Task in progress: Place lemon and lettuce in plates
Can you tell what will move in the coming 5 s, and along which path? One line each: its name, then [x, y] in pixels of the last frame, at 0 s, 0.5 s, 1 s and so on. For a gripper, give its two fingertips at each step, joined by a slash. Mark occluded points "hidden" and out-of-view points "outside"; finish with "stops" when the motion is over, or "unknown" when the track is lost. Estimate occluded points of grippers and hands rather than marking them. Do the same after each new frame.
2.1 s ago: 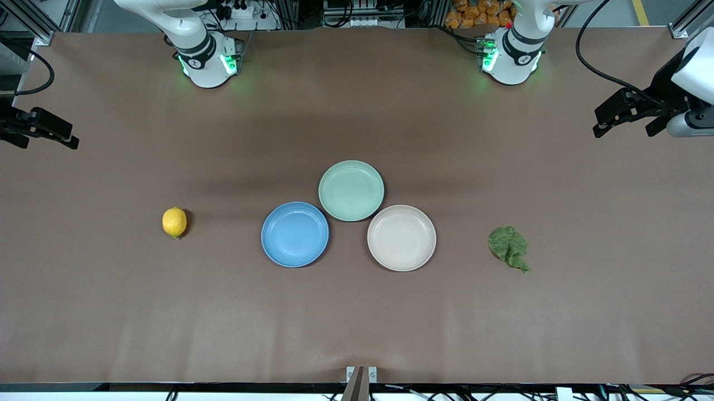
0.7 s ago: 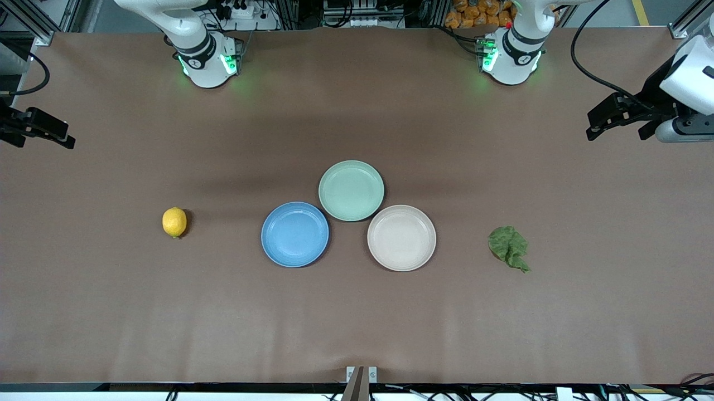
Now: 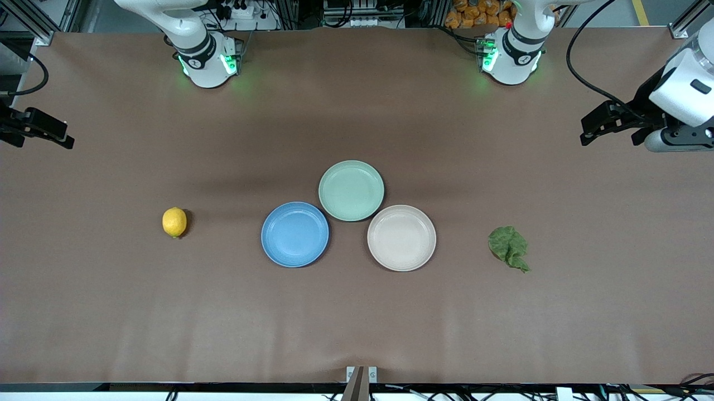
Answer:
robot's left gripper: [584, 142]/[631, 141] [582, 144]/[628, 143] [574, 156]/[619, 156] [554, 180]/[596, 180] [527, 198]/[566, 200] [515, 207]/[555, 211] [504, 236]/[540, 238] [518, 256]/[551, 254] [505, 257]/[534, 254] [497, 257]/[526, 254] [495, 255]/[524, 252]
robot's right gripper: [25, 143]/[71, 144] [26, 144]/[72, 145] [27, 145]/[72, 146] [31, 149]/[76, 150] [44, 158]/[87, 160] [58, 172]/[99, 174] [80, 194]/[117, 197] [101, 207]/[135, 210] [113, 221]/[144, 225] [128, 230]/[157, 234] [144, 230]/[171, 235]

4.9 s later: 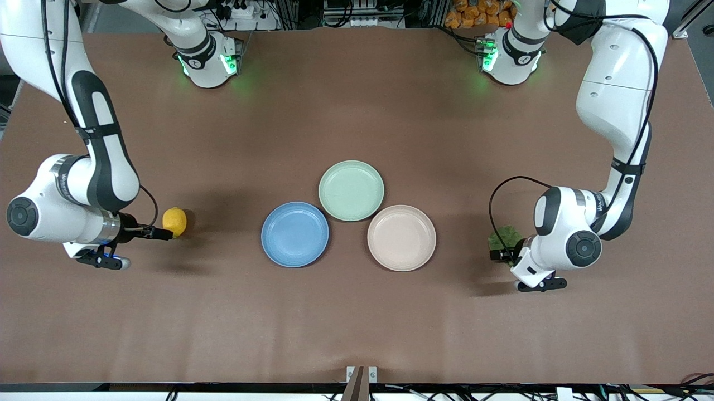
yellow lemon: [174, 222] [174, 222] [174, 222] [174, 222] [174, 222] [173, 224] [172, 226] [178, 231] [209, 238] [242, 244] [263, 242]
green lettuce leaf: [509, 247] [509, 249] [510, 250] [505, 251] [484, 249] [458, 247] [430, 245] [408, 245] stops
robot's left gripper: [495, 255]/[524, 253] [498, 254]/[516, 253] [509, 255]/[511, 255] [505, 259]/[506, 259] [481, 256]/[482, 255] [451, 252]/[452, 252] [418, 244]/[420, 244] [404, 242]/[418, 239] [401, 245]/[431, 239] [423, 255]/[454, 248] [463, 259]/[494, 248]
robot's right gripper: [143, 230]/[170, 235] [154, 229]/[181, 234] [159, 225]/[185, 230] [162, 223]/[188, 227] [167, 220]/[191, 224] [171, 221]/[188, 224] [169, 221]/[186, 224] [172, 231]/[190, 233] [202, 239]/[220, 241] [238, 244]/[256, 247] [257, 239]/[275, 242]

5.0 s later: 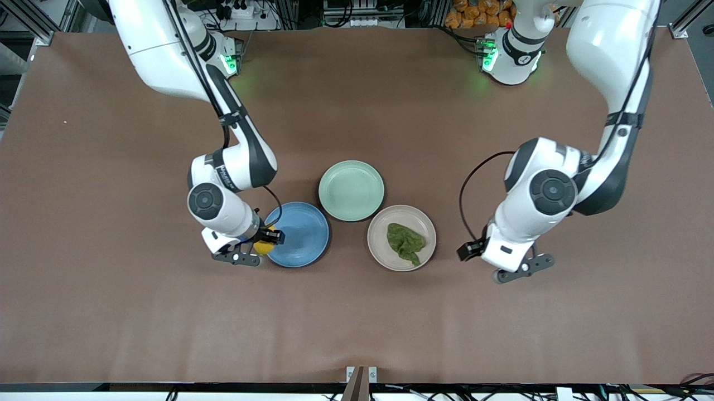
yellow lemon: [264, 242] [281, 238] [289, 236] stops
robot's left gripper: [466, 257]/[497, 246] [490, 237]/[523, 225] [512, 204]/[546, 195] [519, 186]/[554, 177] [538, 182]/[576, 173] [543, 170]/[586, 165] [565, 142]/[613, 143] [579, 137]/[627, 137] [577, 138]/[624, 137] [568, 136]/[614, 134] [568, 135]/[614, 134]
robot's right gripper: [258, 239]/[277, 242] [276, 237]/[295, 239] [282, 235]/[301, 238] [278, 237]/[306, 240] [272, 239]/[301, 244] [234, 233]/[266, 236] [182, 229]/[216, 233] [155, 229]/[190, 234] [130, 226]/[165, 231] [99, 215]/[136, 219] [89, 197]/[125, 201]

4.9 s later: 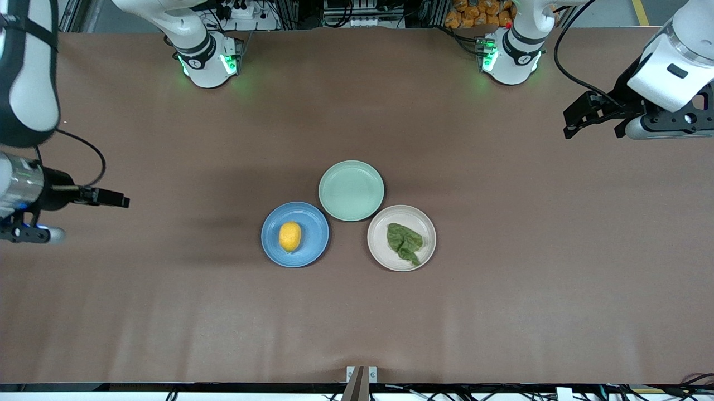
robot's right gripper: [92, 200]/[127, 203] [70, 180]/[104, 183] [36, 163]/[78, 167] [16, 155]/[67, 158] [3, 132]/[57, 134] [12, 129]/[63, 130] [10, 132]/[59, 134] [27, 139]/[74, 141] [30, 142]/[77, 144] [30, 150]/[78, 151] [29, 152]/[76, 153]

